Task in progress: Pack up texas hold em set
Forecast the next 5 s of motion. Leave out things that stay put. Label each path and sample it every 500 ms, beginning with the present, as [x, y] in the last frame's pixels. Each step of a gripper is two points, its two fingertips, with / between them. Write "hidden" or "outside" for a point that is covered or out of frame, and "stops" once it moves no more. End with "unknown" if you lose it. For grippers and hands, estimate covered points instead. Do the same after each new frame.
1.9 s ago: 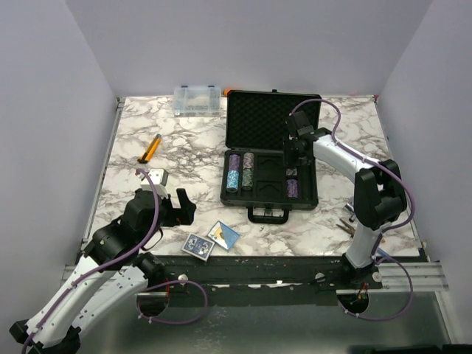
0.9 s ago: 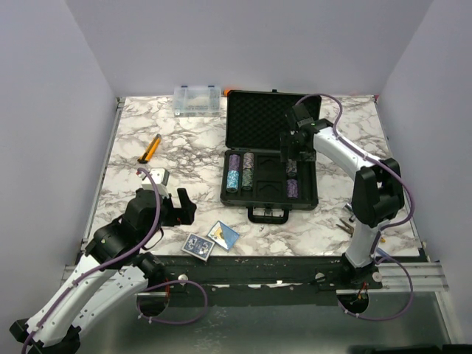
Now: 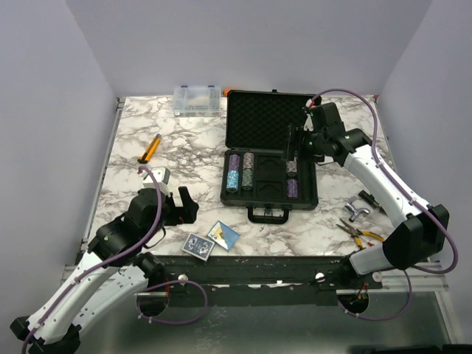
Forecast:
robot's left gripper: [171, 205]/[197, 205] [181, 214]/[205, 209] [185, 222]/[209, 216] [165, 234]/[188, 219] [149, 235]/[165, 214] [152, 228]/[162, 215] [153, 229]/[162, 217] [155, 232]/[161, 222] [155, 233]/[160, 224] [155, 227]/[157, 223] [157, 223]/[158, 221]
robot's right gripper: [283, 157]/[301, 158] [281, 160]/[299, 162] [280, 161]/[300, 163] [275, 170]/[297, 172] stops

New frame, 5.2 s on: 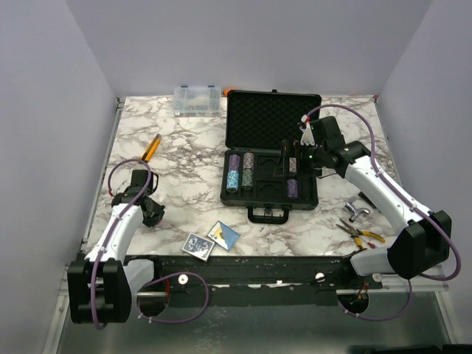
red die: [159, 221] [164, 214] [181, 208] [202, 197] [225, 187] [241, 185] [245, 188] [245, 192] stops
robot's left gripper: [157, 219]/[159, 217] [162, 212]/[164, 210] [180, 206]/[182, 205] [201, 195]/[203, 194] [224, 184]/[226, 183] [242, 182]/[244, 182] [247, 185]/[249, 184] [246, 190]/[248, 190] [244, 190]/[246, 190] [244, 190]/[246, 190] [242, 189]/[249, 188]
robot's right gripper: [275, 173]/[297, 174] [276, 171]/[297, 173] [277, 168]/[299, 170] [278, 167]/[300, 171] [283, 165]/[306, 170] [286, 164]/[309, 169] [287, 167]/[311, 172] stops

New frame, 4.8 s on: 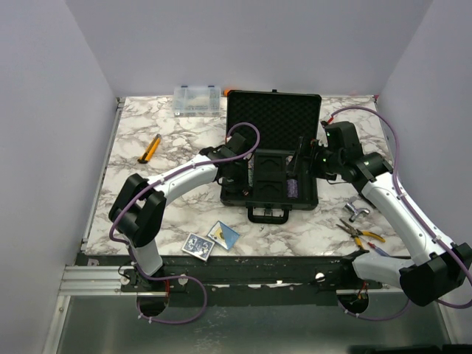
robot's left gripper: [242, 190]/[248, 190] [242, 185]/[250, 184] [215, 197]/[223, 196] [190, 216]/[201, 212] [174, 225]/[191, 215] [161, 231]/[179, 214] [156, 235]/[170, 214] [149, 234]/[160, 215] [145, 227]/[153, 214] stops
robot's right gripper: [288, 168]/[311, 172] [288, 168]/[311, 172] [287, 170]/[311, 175] [285, 173]/[308, 178] [283, 174]/[306, 178] [283, 177]/[306, 181] [283, 177]/[306, 181] [284, 178]/[307, 182] [285, 178]/[308, 182] stops

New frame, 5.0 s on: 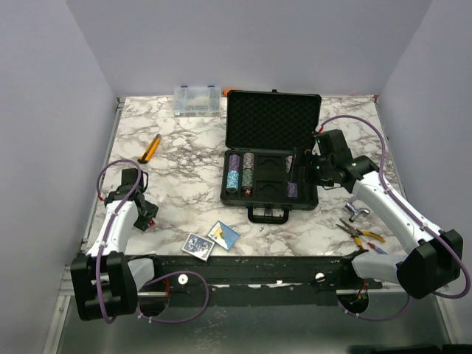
red die: [152, 223] [152, 223] [152, 222] [153, 220] [152, 220] [152, 219] [153, 218] [157, 215] [172, 213] [189, 208] [210, 200]
robot's left gripper: [147, 225]/[152, 216] [151, 220]/[156, 214] [150, 224]/[155, 217] [150, 224]/[155, 217] [149, 223]/[154, 215] [149, 221]/[153, 216] [150, 218]/[152, 216] [155, 213]/[157, 210] [168, 210]/[170, 208] [189, 207]/[192, 205] [210, 199]/[213, 198]

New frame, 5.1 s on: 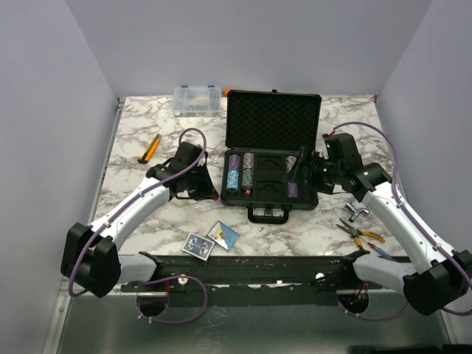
red die: [215, 198] [220, 197] [225, 197] [229, 197] [230, 195] stops
robot's left gripper: [215, 195]/[218, 194] [225, 192]/[228, 191] [229, 196]/[232, 194] [229, 195]/[232, 194] [229, 193]/[232, 192] [230, 188]/[233, 187] [228, 191]/[233, 188] [224, 187]/[235, 182] [203, 188]/[222, 182] [177, 195]/[202, 190] [156, 202]/[183, 197]
robot's right gripper: [286, 178]/[307, 186] [287, 181]/[309, 188] [288, 182]/[310, 190] [288, 182]/[310, 190] [288, 182]/[310, 190] [288, 182]/[310, 190] [288, 183]/[311, 190] [288, 183]/[310, 190] [287, 184]/[310, 190] [277, 180]/[297, 182] [252, 193]/[271, 187]

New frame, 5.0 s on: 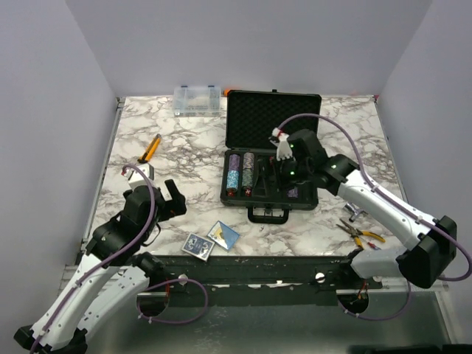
robot's left gripper: [156, 202]/[183, 197] [151, 203]/[178, 196] [148, 203]/[175, 196] [145, 206]/[172, 198] stops
robot's right gripper: [253, 193]/[272, 186] [231, 217]/[247, 201] [222, 231]/[236, 212] [221, 231]/[235, 212] [220, 244]/[233, 224] [221, 246]/[235, 227] [220, 247]/[232, 229] [221, 243]/[231, 230] [221, 237]/[229, 223] [223, 215]/[228, 197] [243, 184]/[248, 166]

